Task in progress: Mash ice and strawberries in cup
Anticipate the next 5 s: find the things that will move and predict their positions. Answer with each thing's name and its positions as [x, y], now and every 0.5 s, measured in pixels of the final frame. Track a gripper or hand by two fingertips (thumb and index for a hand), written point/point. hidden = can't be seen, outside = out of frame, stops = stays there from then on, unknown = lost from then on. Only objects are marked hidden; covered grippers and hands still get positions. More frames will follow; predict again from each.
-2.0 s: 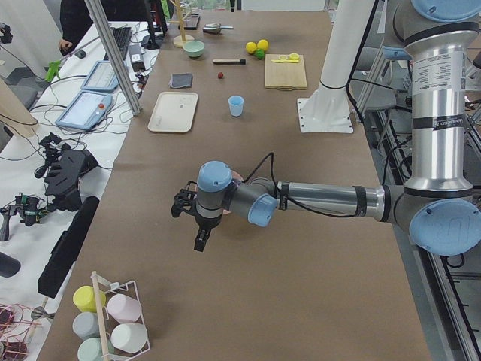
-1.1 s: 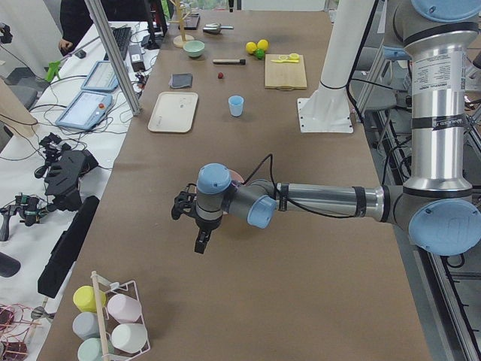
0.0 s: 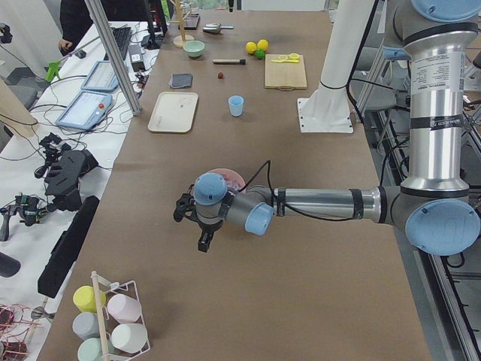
robot's left gripper: [206, 247]/[215, 224] [198, 253]/[208, 231] [194, 252]/[204, 229] [193, 251]/[203, 229] [193, 251]/[203, 228] [195, 252]/[204, 229] [196, 245]/[205, 222] [202, 213]/[208, 192] [208, 192]/[213, 174] [210, 191]/[216, 175] [212, 197]/[218, 182]

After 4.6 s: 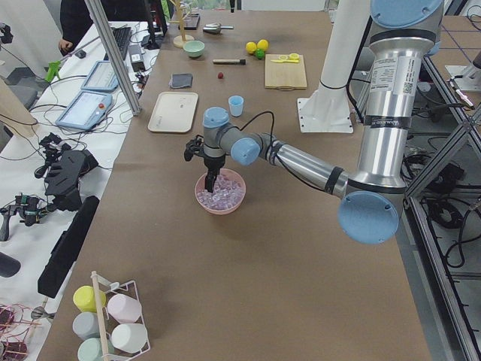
clear ice cube: [215, 199] [215, 199] [215, 199] [215, 199] [215, 199] [215, 199] [215, 199] [216, 200] [217, 200] [217, 200] [215, 189]
robot's left gripper: [210, 192]/[217, 176] [212, 199]/[218, 184] [211, 201]/[218, 187] [210, 199]/[217, 184] [210, 199]/[217, 185] [210, 200]/[217, 186] [212, 203]/[219, 189] [213, 203]/[218, 194] stops

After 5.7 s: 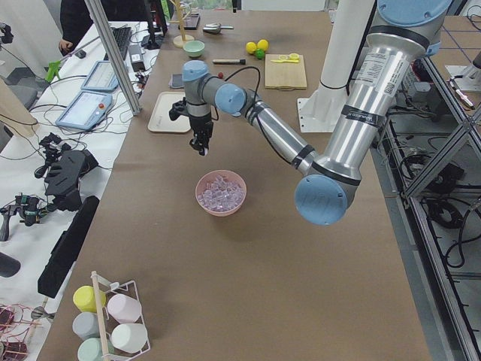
human hand: [69, 47]/[65, 53] [70, 41]/[66, 47] [70, 36]/[67, 41] [70, 33]/[68, 37] [70, 38]/[65, 42] [69, 43]/[62, 47] stops
robot's left gripper: [203, 153]/[206, 149] [215, 116]/[217, 111] [227, 104]/[228, 99] [231, 99]/[232, 95] [238, 97]/[239, 93] [235, 99]/[236, 95] [234, 101]/[236, 88] [228, 101]/[230, 87] [204, 128]/[208, 115] [202, 162]/[207, 147] [206, 186]/[210, 171]

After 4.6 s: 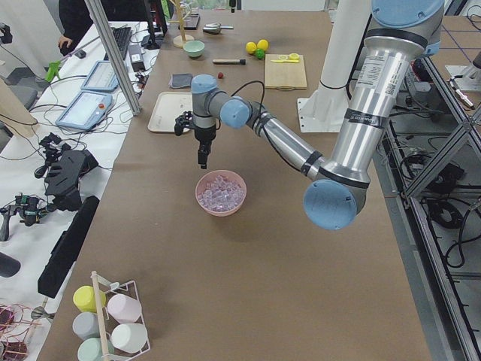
clear ice cube: [219, 198] [219, 198] [219, 198] [219, 198] [219, 198] [219, 198] [218, 197] [215, 196] [212, 195] [210, 174] [209, 138]
robot's left gripper: [203, 168]/[208, 154] [208, 189]/[213, 174] [215, 191]/[219, 180] [216, 197]/[220, 186] [216, 200]/[220, 189] [217, 200]/[220, 190] [216, 199]/[219, 192] [219, 196]/[220, 191] [211, 199]/[214, 194] [204, 178]/[206, 173] [205, 141]/[206, 135]

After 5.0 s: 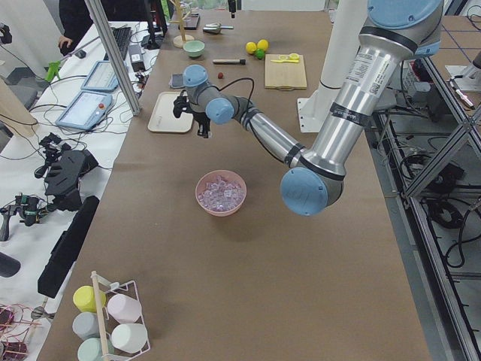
clear ice cube: [209, 135] hidden hidden [235, 102] hidden hidden hidden hidden hidden hidden hidden
robot's left gripper: [206, 138]/[207, 133] [218, 117]/[219, 112] [231, 101]/[232, 96] [232, 97]/[233, 93] [231, 100]/[232, 95] [230, 102]/[231, 86] [218, 105]/[217, 89] [204, 131]/[208, 114] [209, 171]/[217, 155] [211, 194]/[224, 179] [209, 196]/[224, 182]

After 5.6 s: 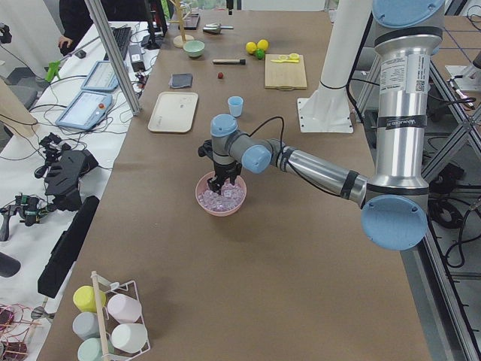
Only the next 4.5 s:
clear ice cube: [231, 205] [231, 205] [231, 205] [231, 205] [227, 201] [222, 196] [214, 182] [204, 155] hidden hidden
robot's left gripper: [219, 194]/[231, 185] [225, 203]/[237, 195] [226, 207]/[237, 200] [225, 211]/[236, 204] [226, 211]/[235, 206] [227, 208]/[232, 205] [208, 187]/[212, 184] [201, 151]/[205, 147] [216, 116]/[218, 112] [234, 98]/[235, 95]

